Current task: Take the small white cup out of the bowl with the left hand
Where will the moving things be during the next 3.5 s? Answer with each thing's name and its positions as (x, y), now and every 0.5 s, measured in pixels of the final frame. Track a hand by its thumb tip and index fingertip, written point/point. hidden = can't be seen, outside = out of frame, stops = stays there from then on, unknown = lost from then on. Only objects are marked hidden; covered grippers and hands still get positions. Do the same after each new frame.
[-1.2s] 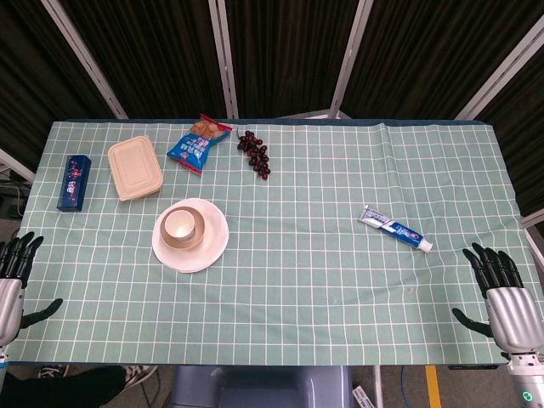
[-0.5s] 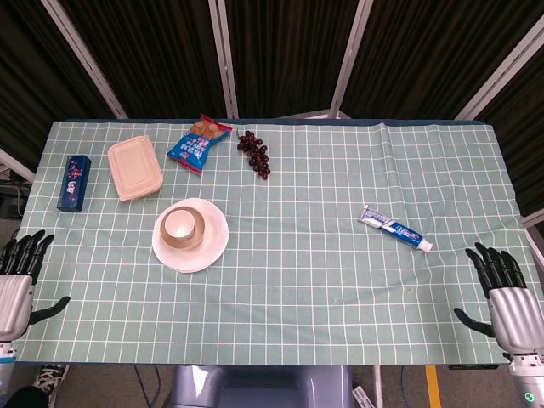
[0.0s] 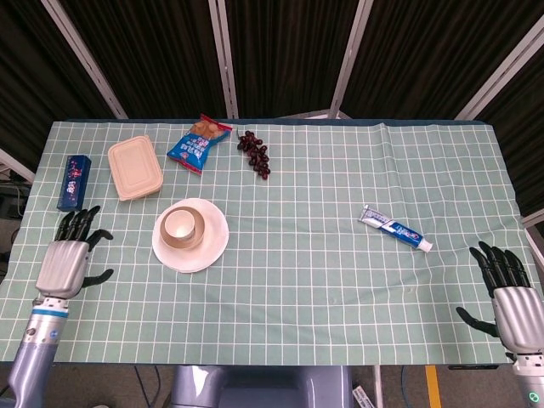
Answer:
small white cup: (179, 224) (179, 224) (179, 224) (179, 225) (178, 229) (170, 246) (173, 289) (176, 303)
left robot hand: (111, 271)/(111, 238) (148, 247)/(150, 228) (164, 242)/(166, 228) (170, 239)/(172, 229) (167, 241)/(169, 237) (155, 260)/(157, 256) (157, 301)/(160, 298) (161, 315)/(164, 311)

